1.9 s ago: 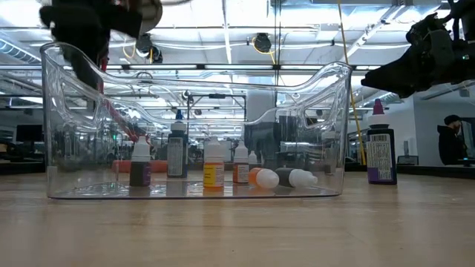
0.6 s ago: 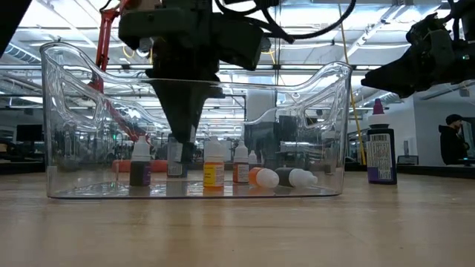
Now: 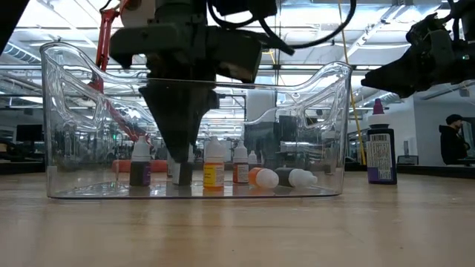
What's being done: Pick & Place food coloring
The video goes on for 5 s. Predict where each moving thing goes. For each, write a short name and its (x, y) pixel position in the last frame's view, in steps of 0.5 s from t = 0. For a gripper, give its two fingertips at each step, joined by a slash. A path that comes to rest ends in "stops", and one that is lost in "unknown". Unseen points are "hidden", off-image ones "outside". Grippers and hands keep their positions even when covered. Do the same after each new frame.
robot's left gripper: (183, 169)/(179, 169) (187, 169)/(175, 171) (193, 94)/(183, 92) (134, 93)/(142, 95) (143, 134)/(149, 132) (136, 142)/(138, 146) (136, 146)/(137, 145) (136, 145)/(133, 137) (137, 145)/(139, 145) (141, 156)/(144, 156) (142, 160)/(145, 161)

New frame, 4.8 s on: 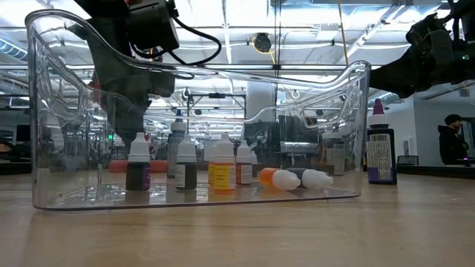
robot's left gripper: (142, 156)/(145, 156) (139, 170)/(141, 173) (140, 168)/(143, 171) (142, 164)/(144, 167) (138, 166)/(139, 168) (139, 166)/(139, 167) (143, 165)/(144, 167) (148, 164)/(148, 165) (146, 165)/(146, 166) (150, 146)/(150, 147) (187, 36)/(186, 32)

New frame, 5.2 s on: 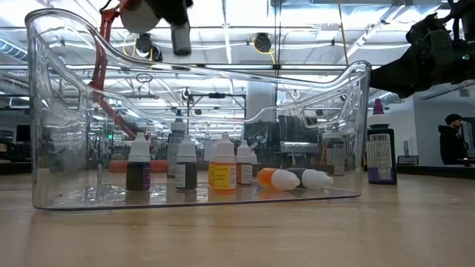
dark green dropper bottle: (180, 35) (174, 131) (167, 158) (170, 160) (173, 161) stops
robot's left gripper: (191, 38)/(189, 34) (182, 131)/(180, 131) (179, 160)/(177, 161) (187, 167)/(184, 169) (194, 144)/(190, 144) (166, 76)/(168, 76) (146, 130)/(152, 132) (143, 147)/(150, 149) (145, 149)/(153, 150) (134, 163)/(143, 165) (142, 160)/(150, 162)

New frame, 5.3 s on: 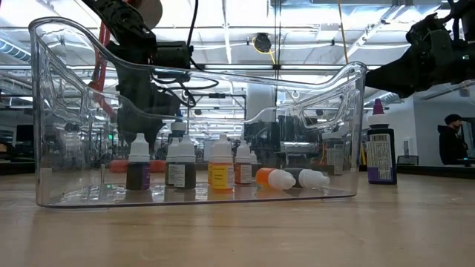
orange dropper bottle: hidden hidden hidden hidden (204, 59) (231, 97) (248, 120) (247, 154) (246, 164) stops
robot's left gripper: (143, 160)/(150, 162) (145, 161)/(148, 162) (146, 159)/(147, 159) (163, 81)/(164, 80) (213, 43)/(213, 39) (232, 99)/(233, 97) (245, 124)/(246, 123) (247, 155)/(248, 155) (248, 160)/(250, 160) (249, 136)/(255, 130) (232, 67)/(239, 65)

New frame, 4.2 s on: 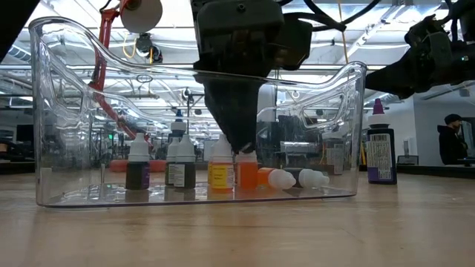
dark dropper bottle with purple label: hidden hidden hidden hidden hidden hidden hidden hidden (199, 72) (125, 77) (109, 136)
robot's left gripper: (247, 160)/(251, 160) (246, 82)/(252, 73) (230, 99)/(236, 100) (218, 143)/(226, 142) (215, 151)/(224, 151) (215, 162)/(224, 162) (215, 162)/(221, 163) (220, 155)/(222, 155) (210, 58)/(210, 56) (124, 77)/(125, 75) (114, 142)/(115, 143)

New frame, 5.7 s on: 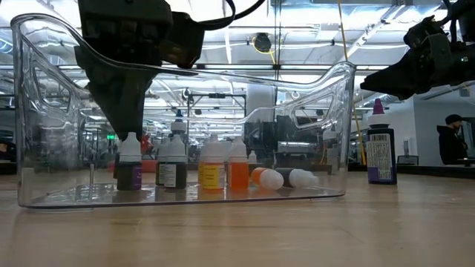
dark dropper bottle with white label: (176, 163) (176, 163) (176, 163) (181, 164) (186, 164) stops
dark green dropper bottle: (165, 162) (165, 162) (165, 162) (159, 162) (154, 162) stops
orange dropper bottle: (238, 164) (238, 164) (238, 164) (232, 164) (228, 164) stops
dark dropper bottle with purple label: (125, 157) (125, 157) (145, 154) (154, 159) (161, 163) stops
clear plastic bin: (177, 128) (177, 128) (177, 128) (169, 128) (162, 128) stops
robot's left gripper: (138, 155)/(139, 154) (139, 154)/(141, 154) (154, 151)/(156, 150) (159, 154)/(161, 154) (165, 158)/(169, 157) (178, 140)/(181, 136) (220, 99)/(225, 96) (244, 117)/(250, 113) (257, 134)/(263, 131) (254, 154)/(261, 153) (259, 152)/(265, 151)

